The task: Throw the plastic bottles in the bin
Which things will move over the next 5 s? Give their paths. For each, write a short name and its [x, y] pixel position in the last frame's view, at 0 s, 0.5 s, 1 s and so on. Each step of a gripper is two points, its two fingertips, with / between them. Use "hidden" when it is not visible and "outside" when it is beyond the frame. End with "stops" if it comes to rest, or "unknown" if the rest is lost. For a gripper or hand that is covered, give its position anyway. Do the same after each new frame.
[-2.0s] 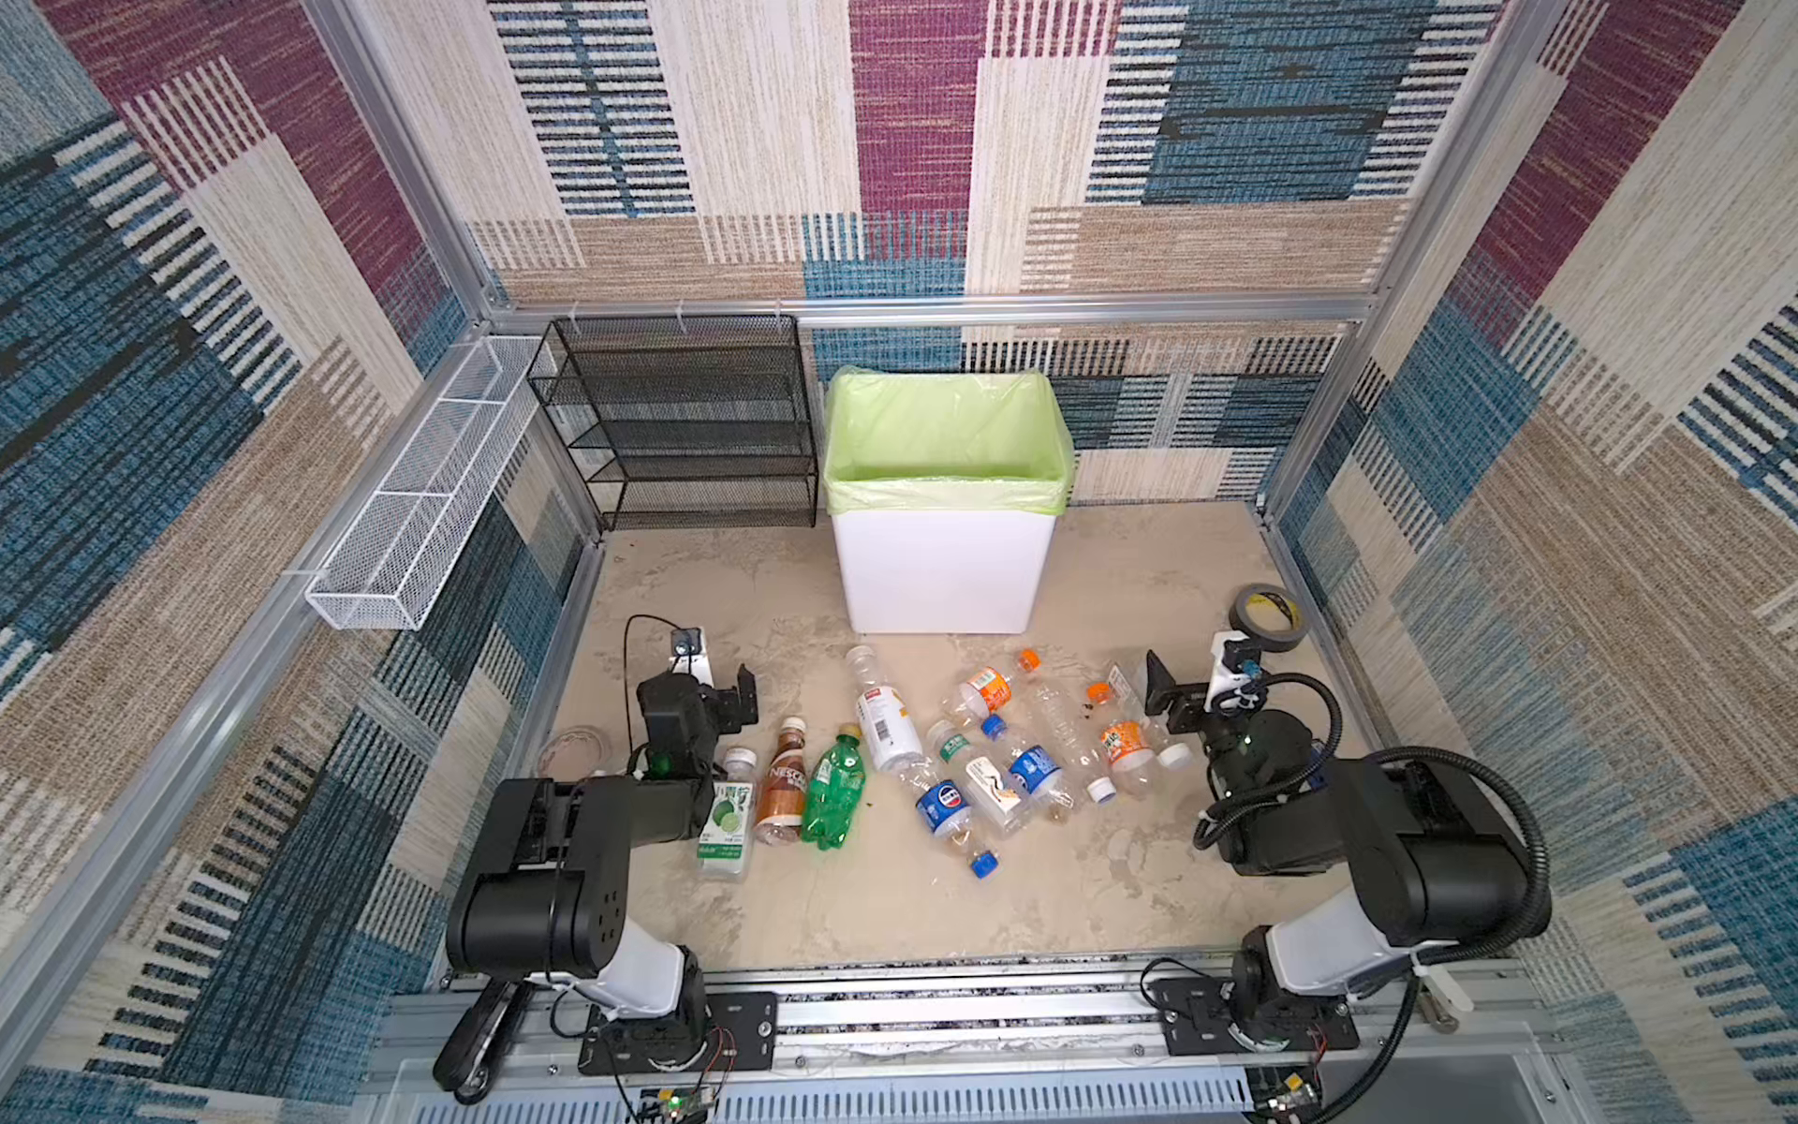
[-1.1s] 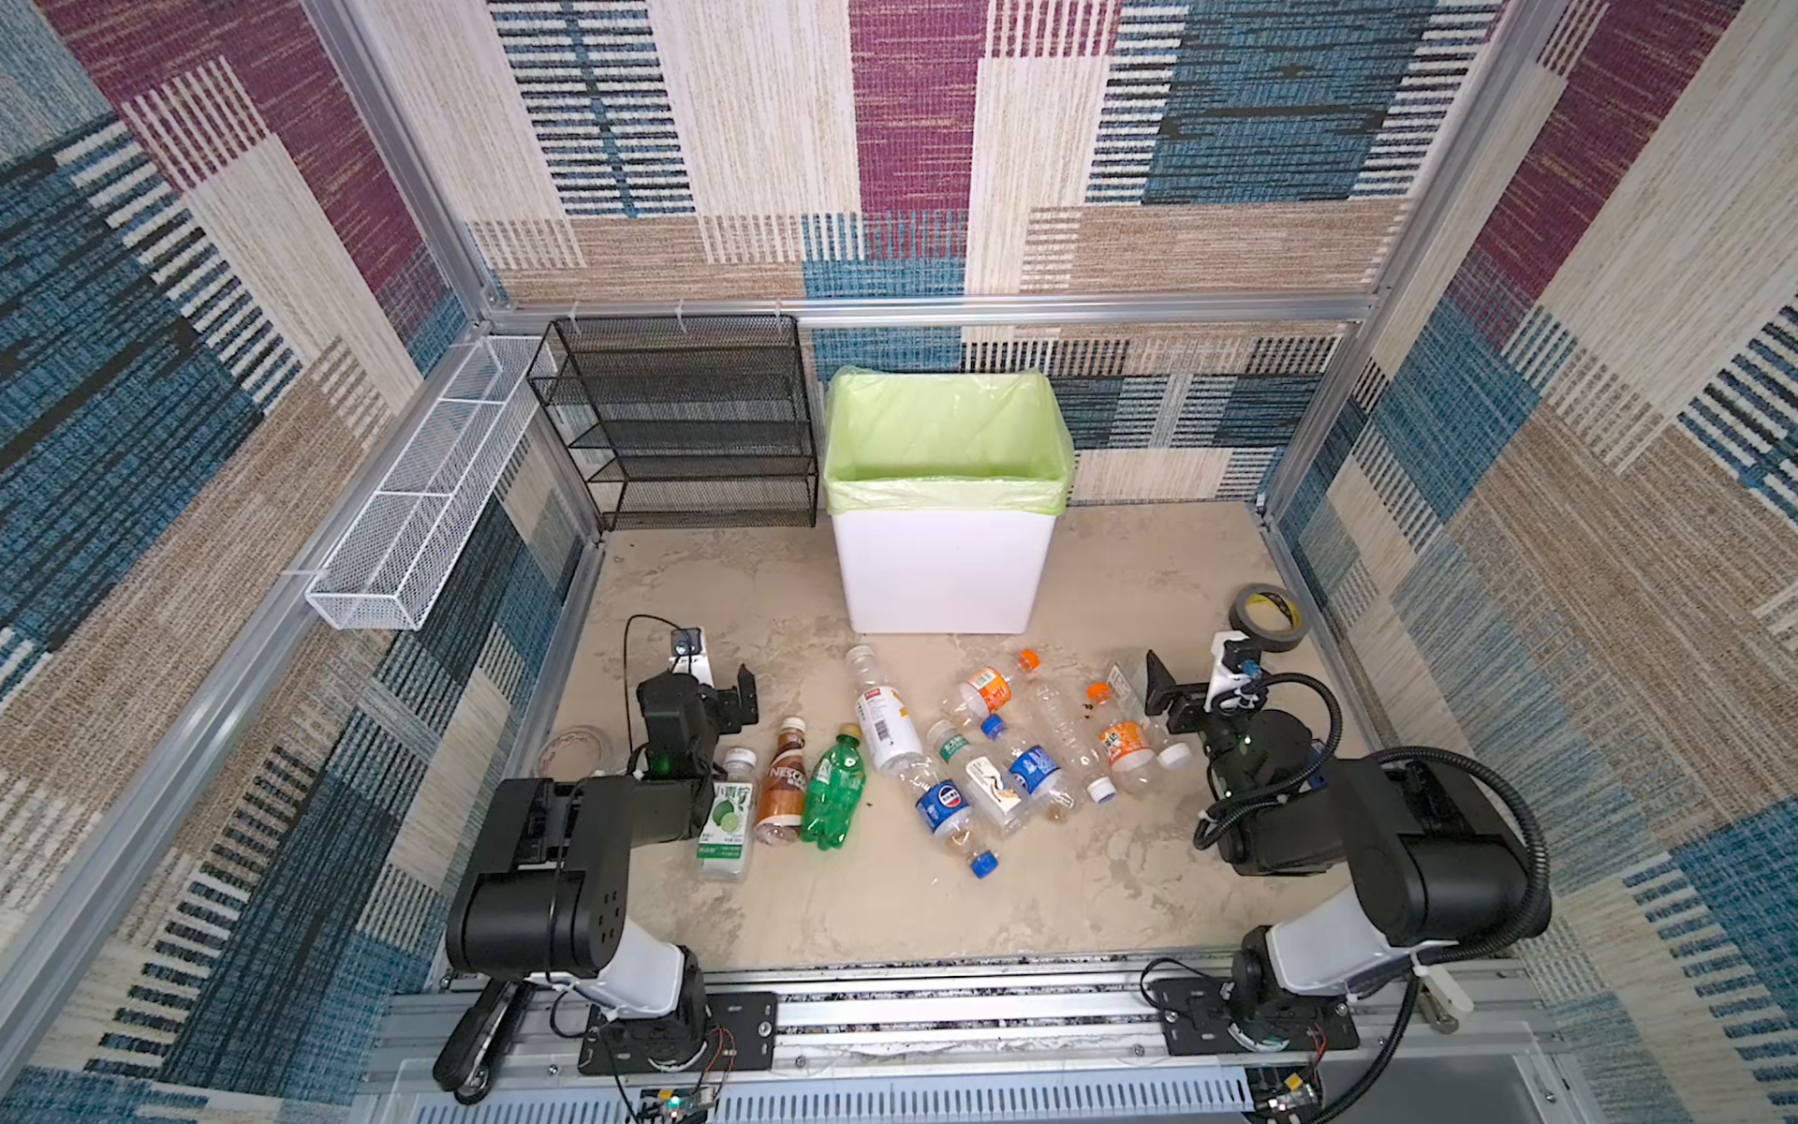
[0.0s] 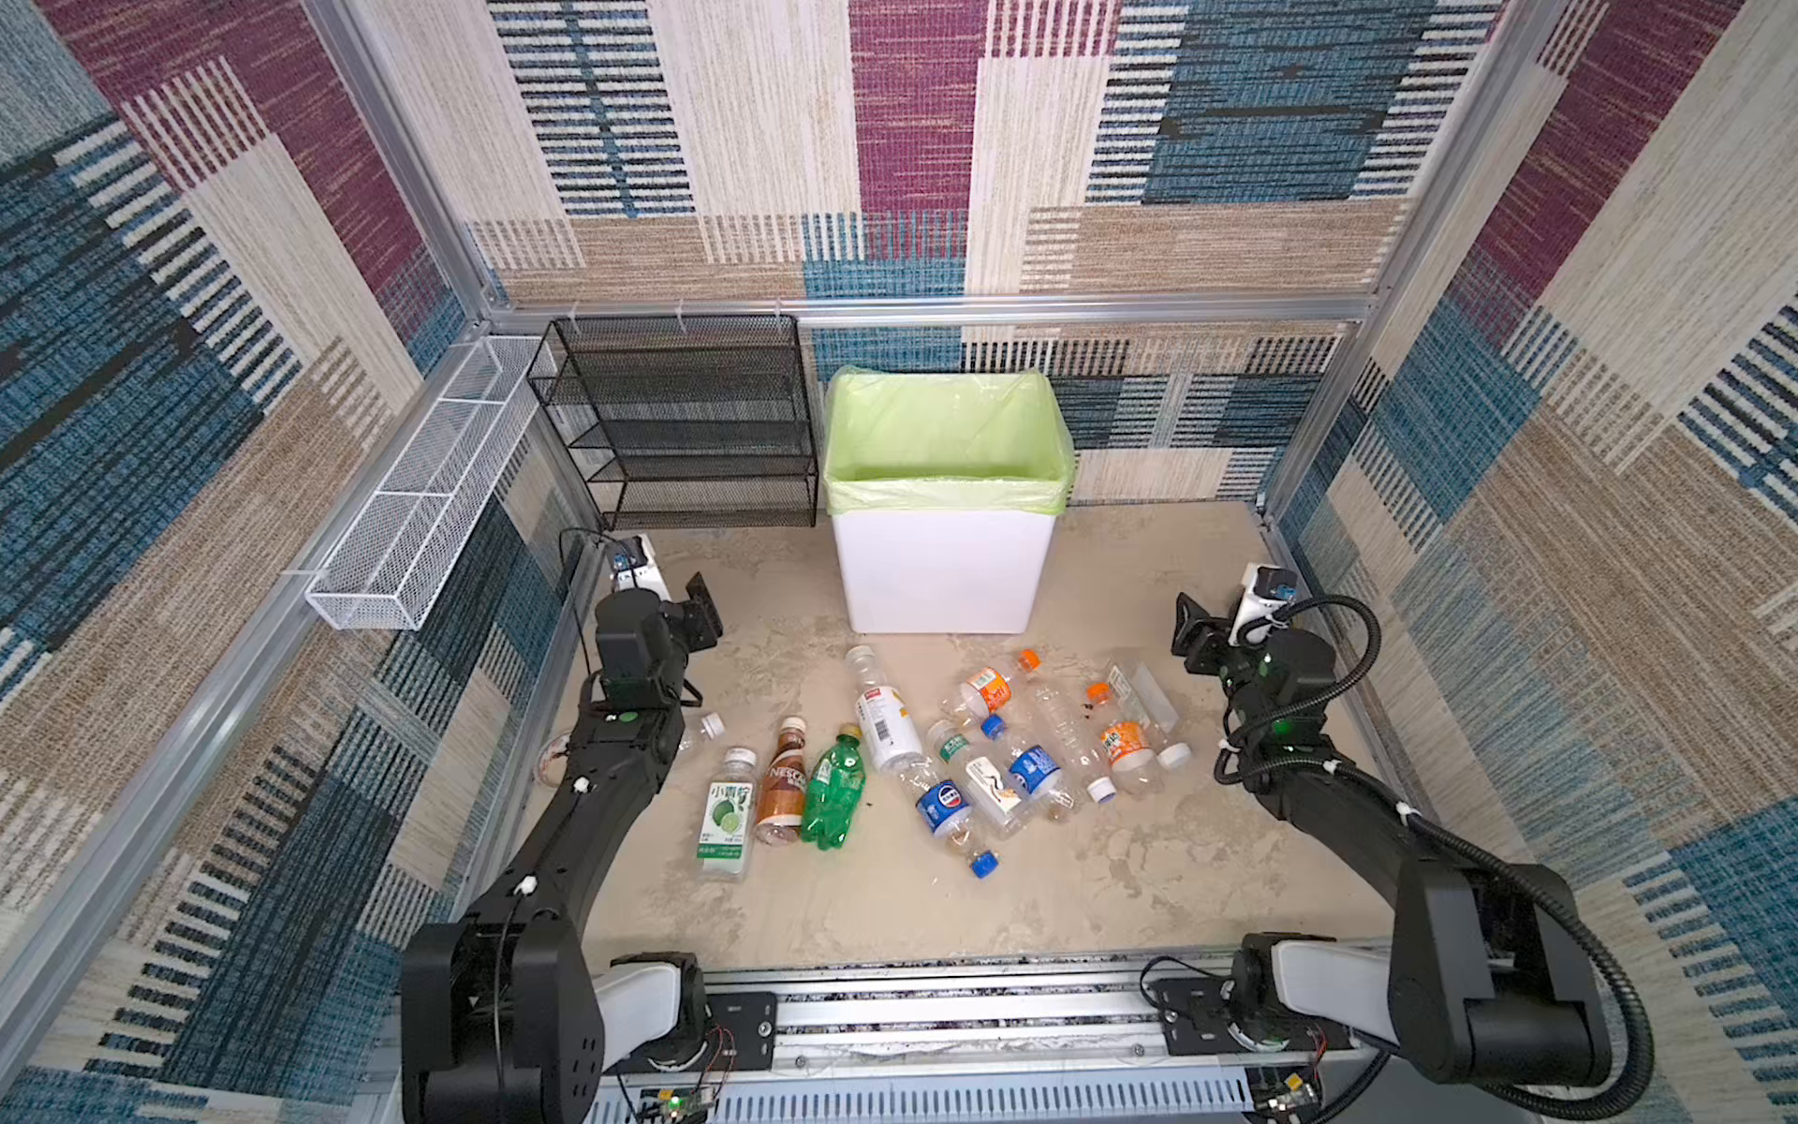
clear square bottle with white cap: [1146, 708] [1146, 708] [1146, 708] [1146, 708] [1160, 673] [1201, 593] [1237, 567] [1259, 486] [946, 459] hidden hidden
left gripper: [697, 570]/[674, 579] [750, 596]/[728, 587] [761, 599]/[739, 590] [761, 599]/[739, 590] [761, 599]/[739, 591] [762, 600]/[739, 594] [764, 606]/[741, 598] [775, 604]/[747, 599] [793, 609]/[765, 601] [866, 658]/[842, 640] [898, 683]/[878, 651]
right gripper: [1177, 593]/[1202, 599] [1141, 660]/[1163, 649] [1121, 680]/[1143, 663] [1127, 694]/[1155, 672] [1143, 658]/[1178, 642] [1185, 580]/[1226, 582] [1223, 572]/[1274, 582] [1250, 475]/[1318, 478] [1087, 361]/[1152, 346] [1147, 487]/[1190, 494] [1168, 560]/[1200, 569]

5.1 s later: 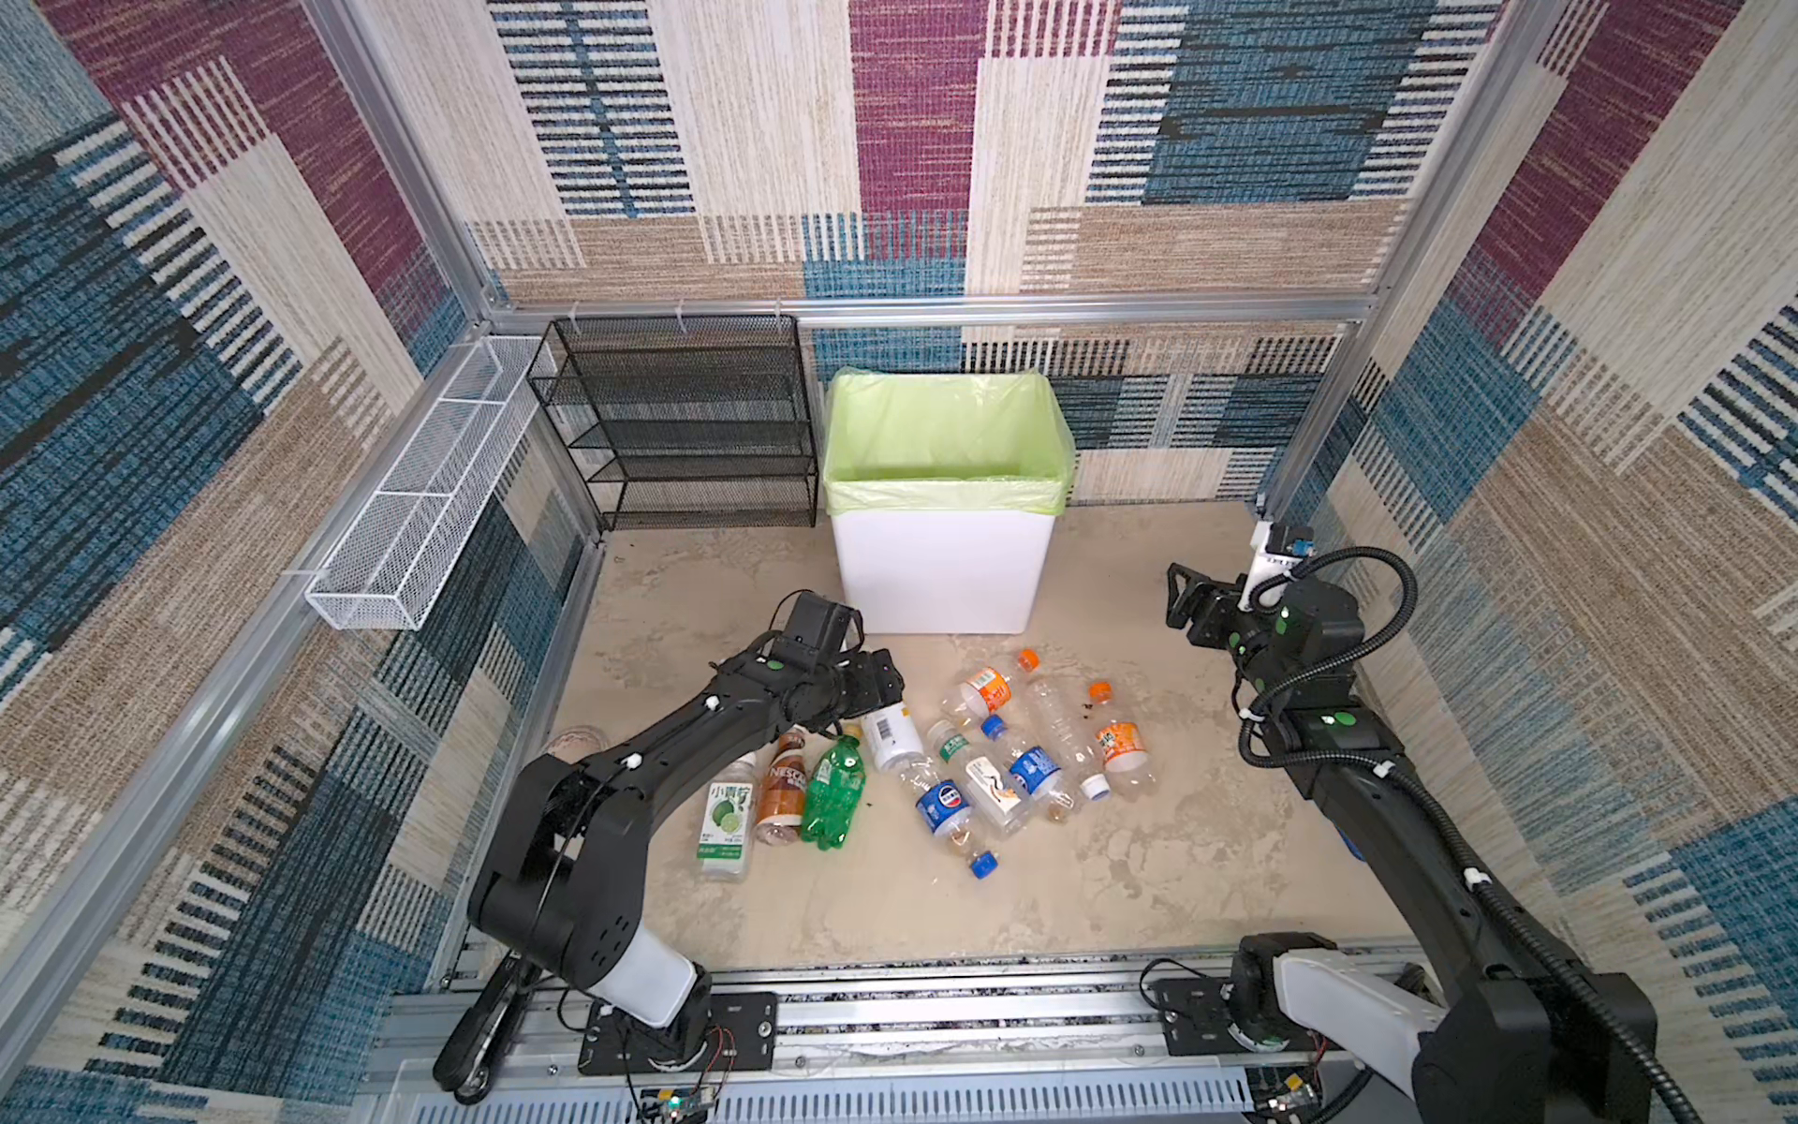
white-label bottle: [885, 717] [885, 717] [889, 712] [893, 698] [869, 665] [811, 615] [782, 522] [903, 342] hidden hidden hidden
left gripper: [902, 686]/[882, 652] [910, 704]/[885, 668] [911, 704]/[888, 667] [914, 693]/[887, 658] [893, 676]/[856, 658] [843, 627]/[788, 624] [823, 540]/[760, 552] [942, 328]/[900, 329] [890, 418]/[856, 411] [802, 516]/[775, 508] [766, 567]/[743, 557]
right gripper: [1169, 568]/[1200, 576] [1169, 576]/[1200, 584] [1168, 586]/[1198, 591] [1158, 598]/[1186, 601] [1143, 616]/[1171, 619] [1138, 619]/[1166, 621] [1142, 619]/[1170, 623] [1150, 616]/[1182, 626] [1135, 651]/[1169, 652] [1108, 692]/[1142, 679] [1091, 723]/[1127, 700]

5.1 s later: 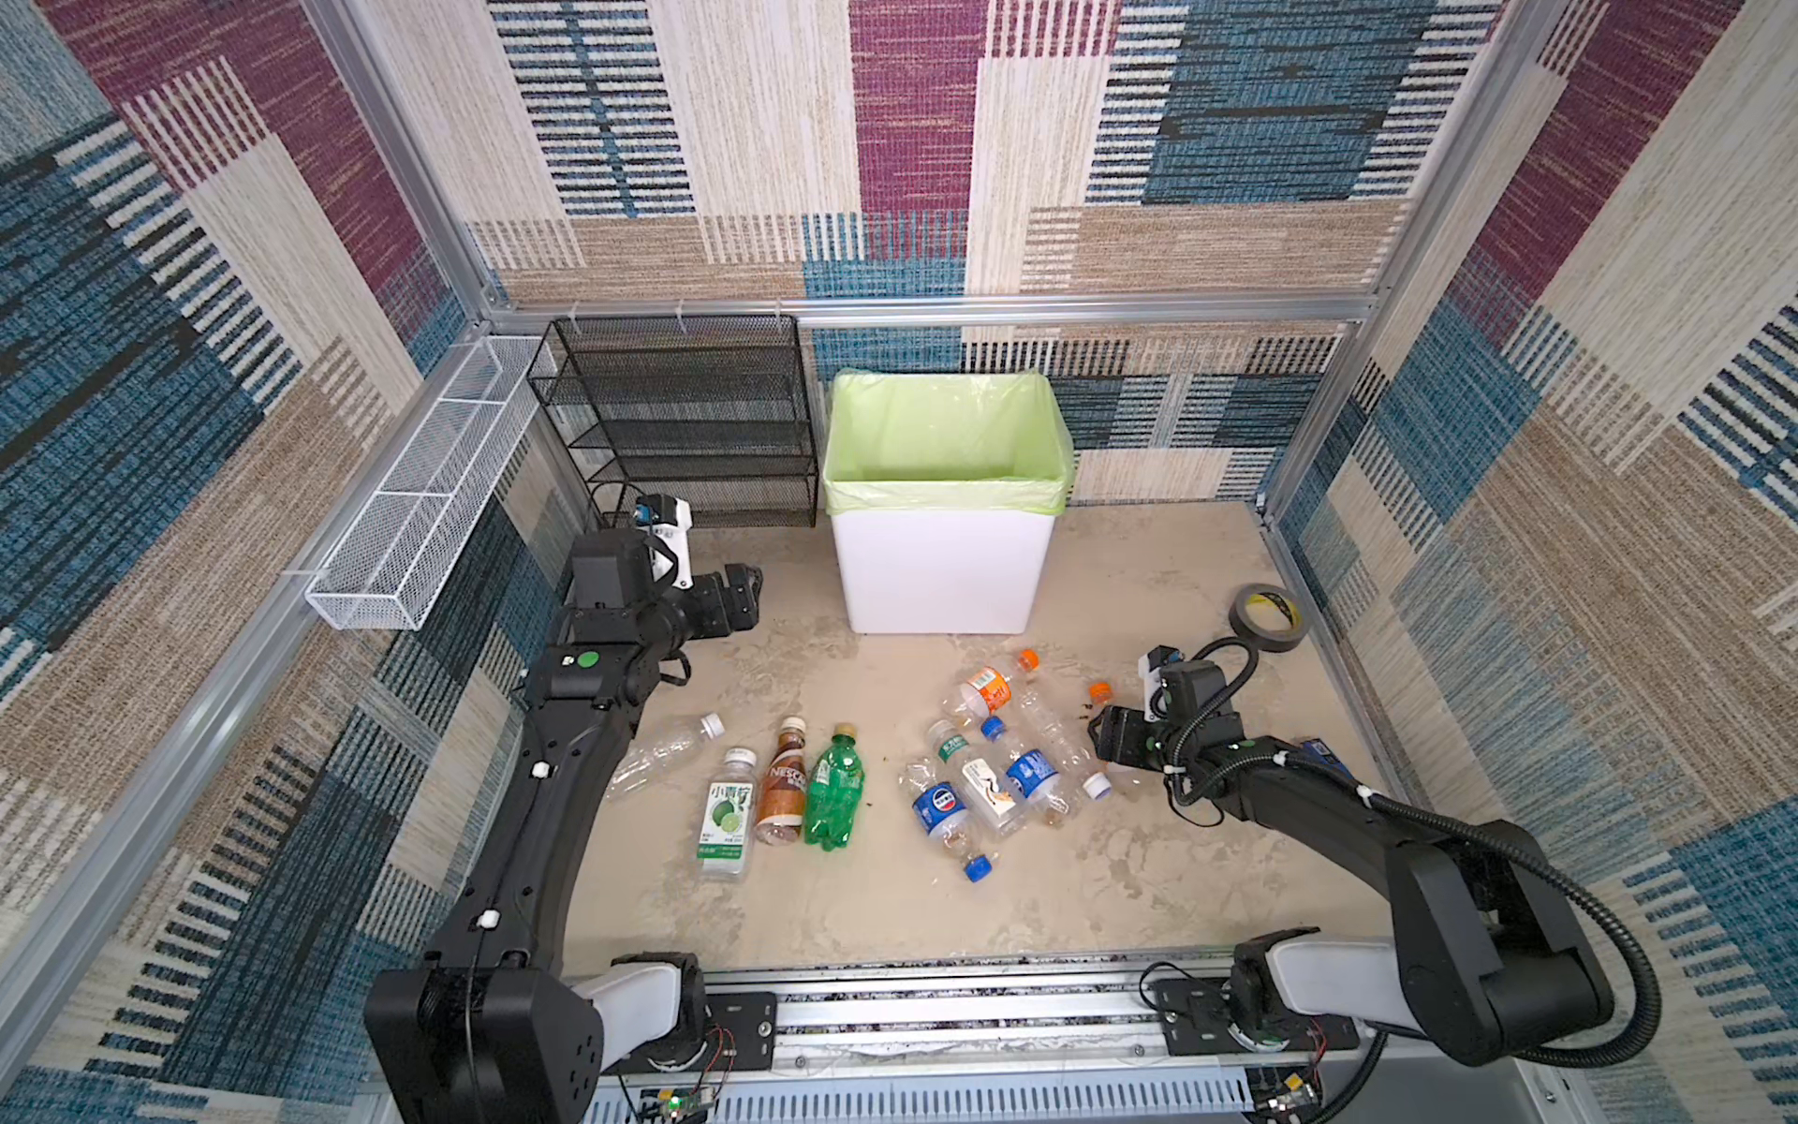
orange-label bottle with orange cap: [1115, 736] [1124, 728] [1143, 656] [1191, 564] [1239, 486] hidden hidden hidden hidden hidden hidden
left gripper: [761, 576]/[739, 565] [767, 573]/[742, 565] [772, 575]/[744, 569] [780, 576]/[747, 576] [790, 576]/[750, 582] [780, 581]/[745, 583] [739, 616]/[719, 606] [723, 703]/[689, 684] [712, 760]/[670, 732] [709, 754]/[667, 728] [714, 737]/[673, 712]
right gripper: [1087, 731]/[1124, 705] [1098, 722]/[1135, 697] [1116, 650]/[1159, 644] [1163, 564]/[1221, 568] [1173, 466]/[1245, 469] [1045, 390]/[1107, 378] [1133, 496]/[1175, 513] [1126, 532]/[1166, 547] [1119, 554]/[1158, 568] stops

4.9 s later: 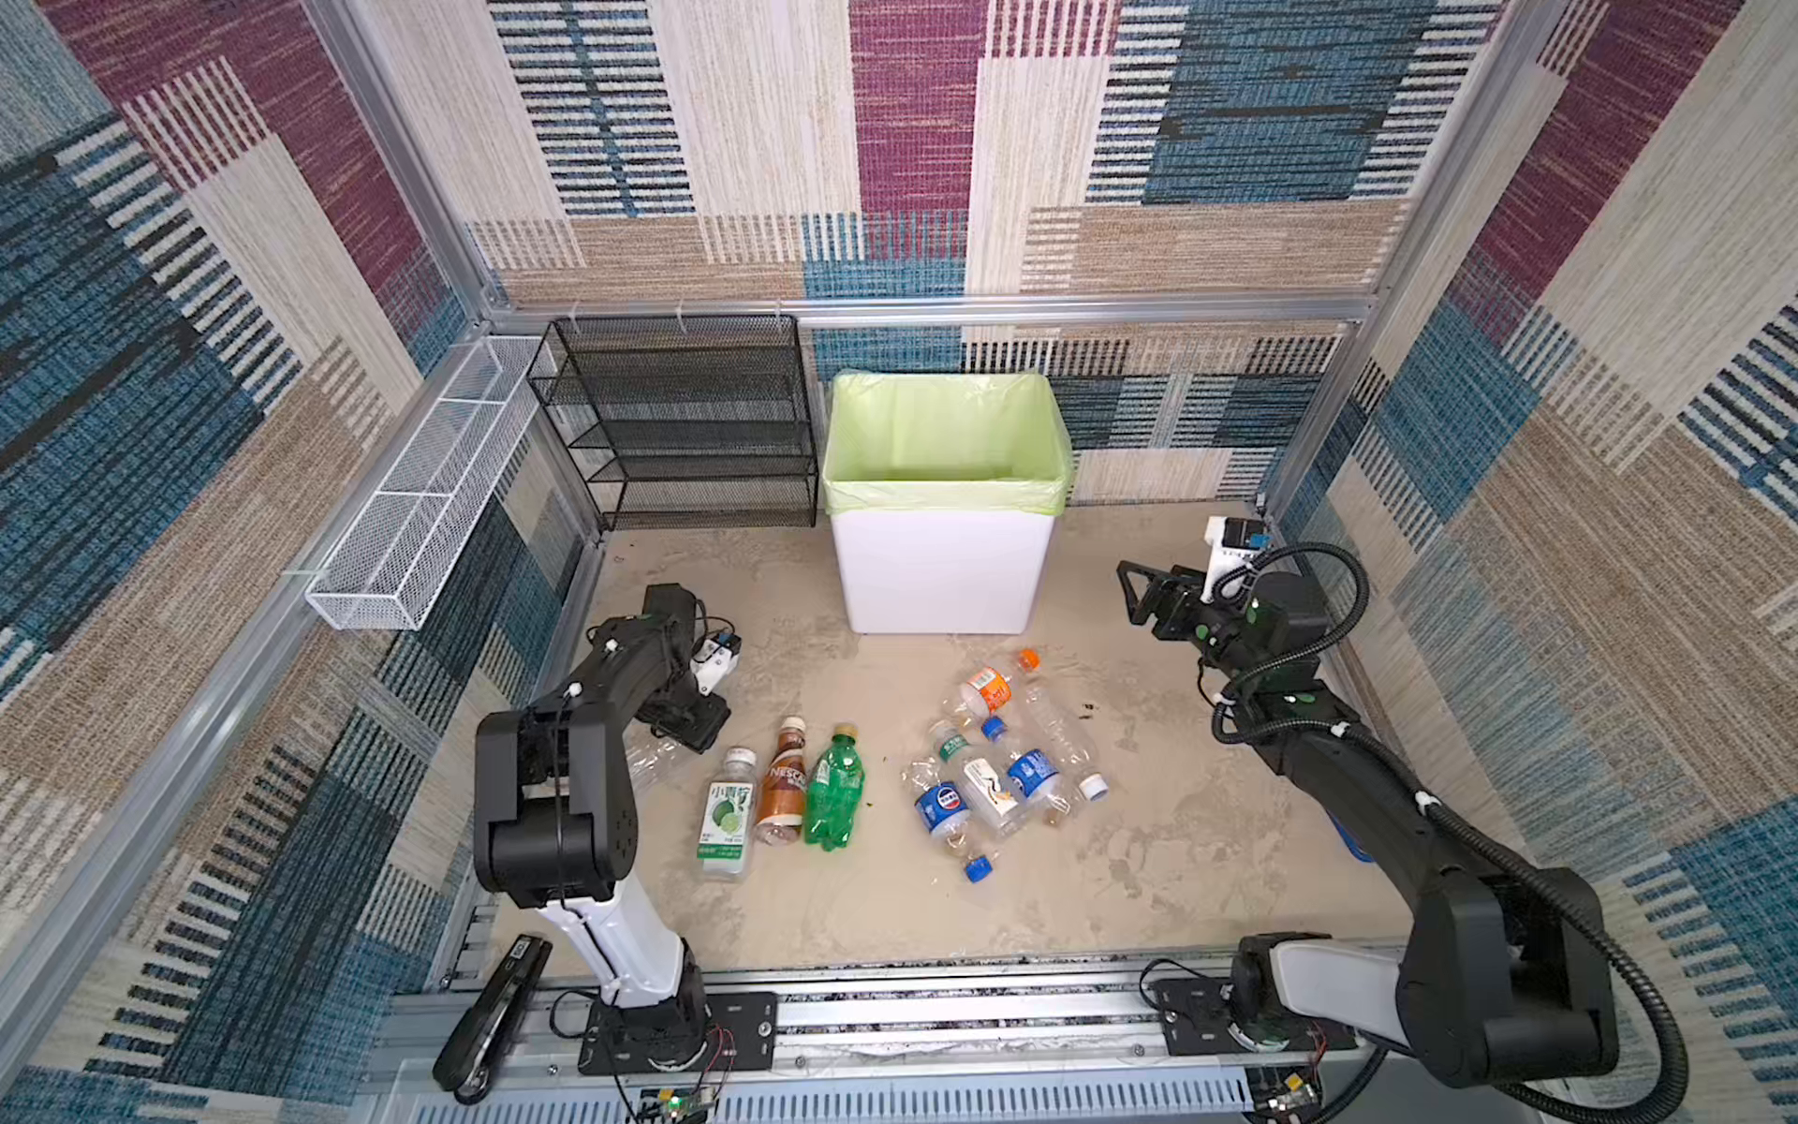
clear bottle with blue-and-white cap: [669, 745] [697, 714] [694, 691] [688, 688] [692, 644] [696, 597] [762, 359] hidden hidden hidden hidden
left gripper: [708, 747]/[666, 722] [730, 708]/[691, 686] [728, 725]/[683, 702] [719, 722]/[674, 702] [727, 663]/[668, 648] [735, 600]/[662, 590] [791, 351]/[733, 366] [826, 391]/[782, 400] [820, 465]/[788, 470] [767, 553]/[740, 565] [748, 578]/[723, 592]
right gripper: [1118, 565]/[1155, 573] [1115, 565]/[1152, 573] [1115, 573]/[1152, 582] [1124, 576]/[1160, 584] [1122, 598]/[1158, 605] [1121, 622]/[1155, 628] [1092, 632]/[1129, 637] [1076, 632]/[1111, 633] [1068, 617]/[1103, 613] [1079, 578]/[1117, 570] [1101, 543]/[1139, 542]

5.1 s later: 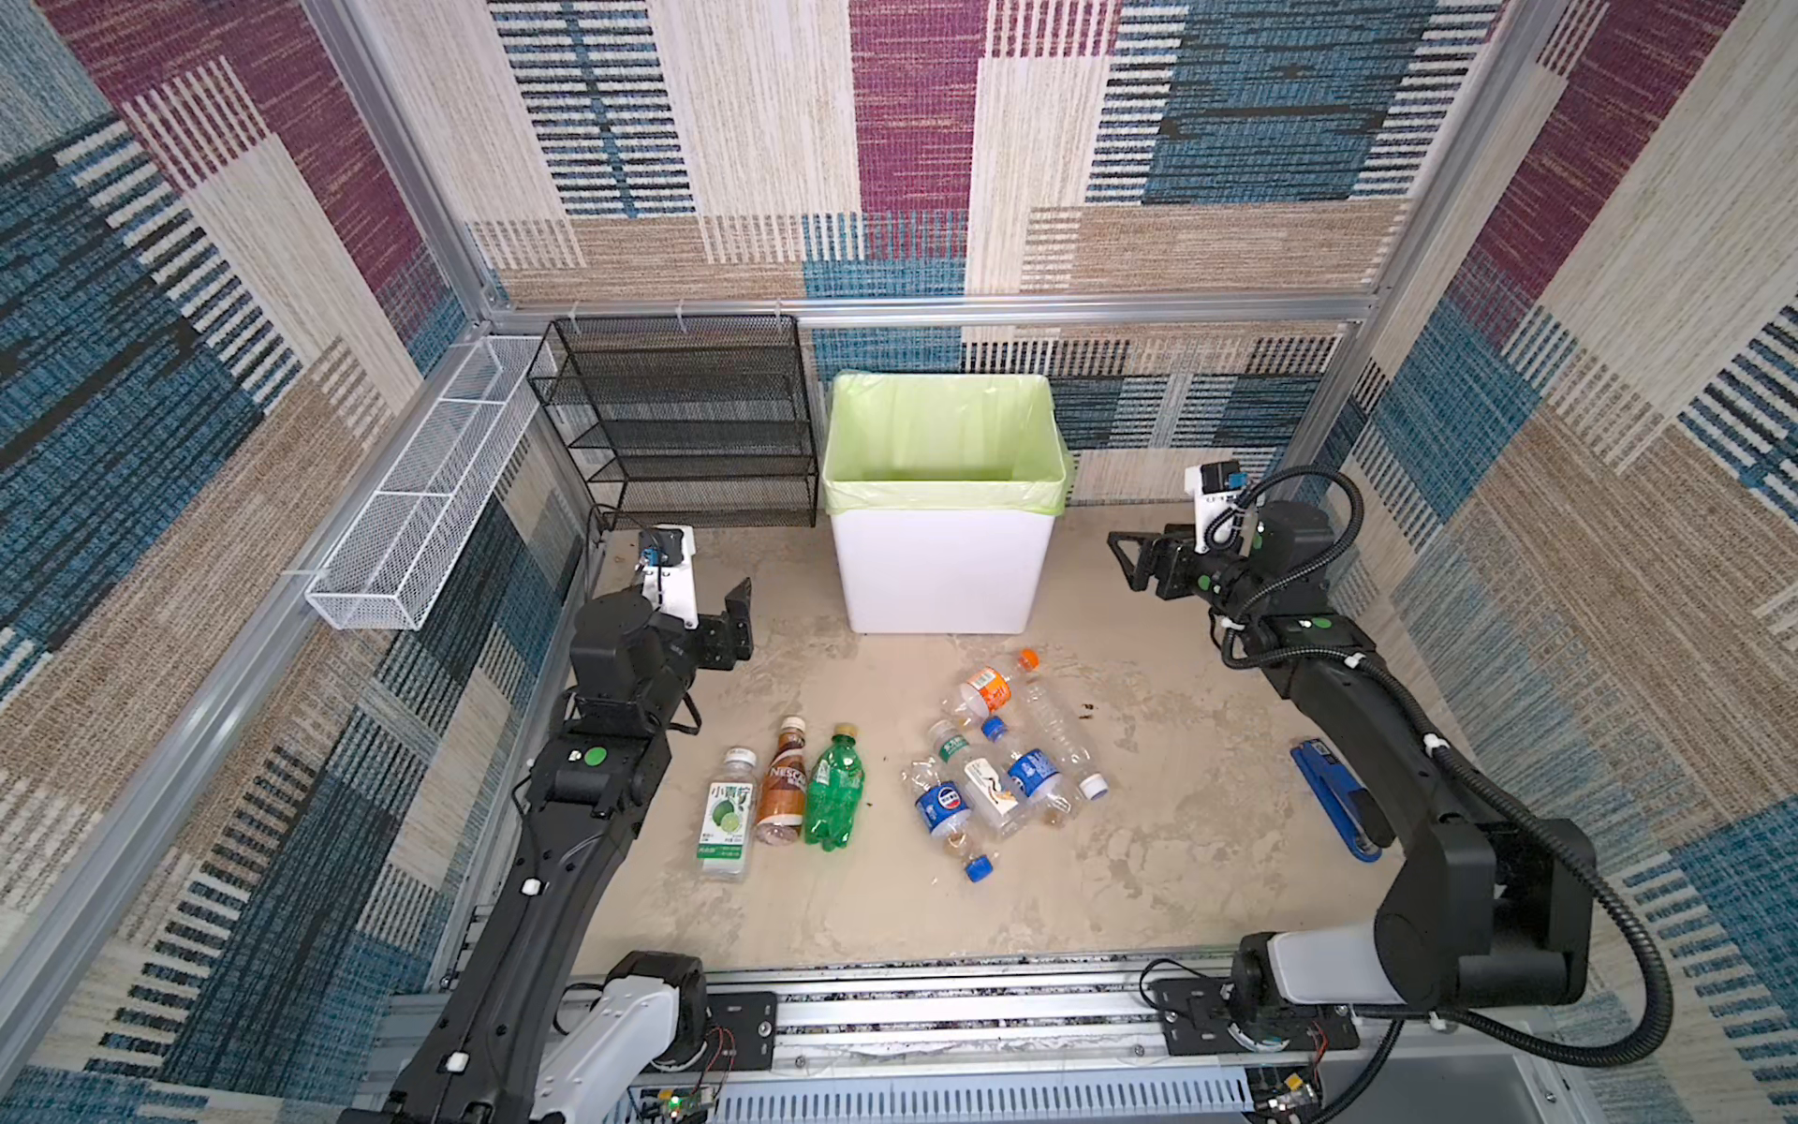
clear round bottle with white cap: [1059, 736] [1059, 736] [1059, 736] [1059, 736] [1060, 736] [1064, 731] [1083, 696] [1141, 597] [1206, 468] hidden hidden
left gripper: [747, 579]/[722, 593] [763, 582]/[738, 593] [775, 584]/[747, 593] [770, 586]/[745, 593] [775, 615]/[750, 615] [775, 615]/[750, 615] [775, 617]/[750, 617] [776, 626]/[750, 626] [778, 652]/[746, 652] [777, 673]/[745, 670] [771, 710]/[743, 694]
right gripper: [1107, 537]/[1143, 537] [1112, 532]/[1145, 534] [1105, 617]/[1138, 611] [1086, 672]/[1117, 656] [1044, 711]/[1076, 688] [1038, 726]/[1075, 698] [1056, 690]/[1098, 672] [1113, 583]/[1170, 594] [1166, 465]/[1241, 473] [1037, 342]/[1100, 338] [1060, 465]/[1107, 474]

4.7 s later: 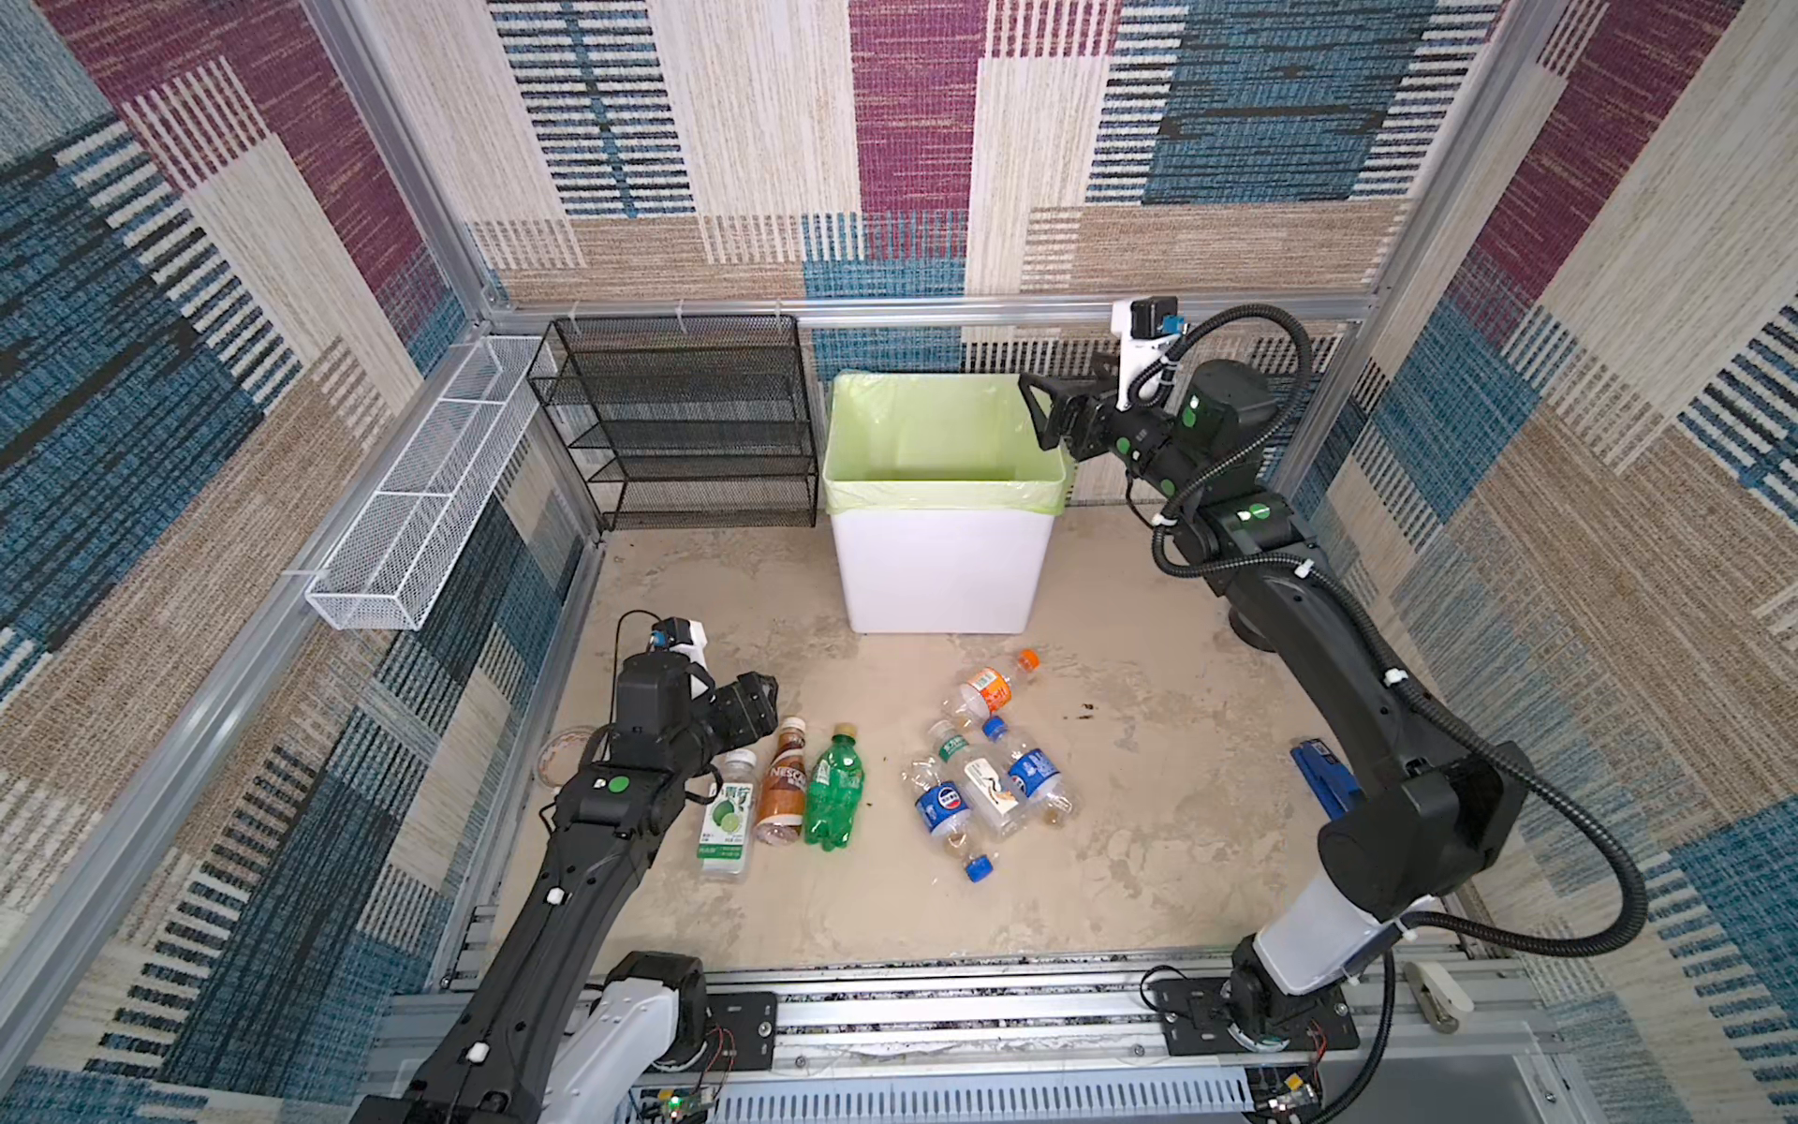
lime-label bottle with white cap: [728, 815] [728, 815] [728, 815] [733, 815] [738, 810] [725, 755] [738, 643] [730, 537] [837, 376] hidden hidden
left gripper: [775, 680]/[745, 674] [767, 736]/[742, 711] [773, 784]/[736, 747] [767, 798]/[722, 770] [762, 796]/[717, 777] [746, 730]/[698, 727] [751, 626]/[698, 637] [747, 551]/[674, 541] [857, 365]/[798, 363] [896, 323]/[848, 327] [817, 460]/[776, 461]
right gripper: [1020, 377]/[1076, 382] [1096, 542]/[1135, 554] [1098, 604]/[1135, 610] [1096, 610]/[1132, 615] [1086, 614]/[1123, 618] [1084, 595]/[1121, 598] [1096, 597]/[1132, 602] [1108, 602]/[1145, 610] [1113, 602]/[1149, 613] [1107, 616]/[1143, 624] [1066, 687]/[1101, 680]

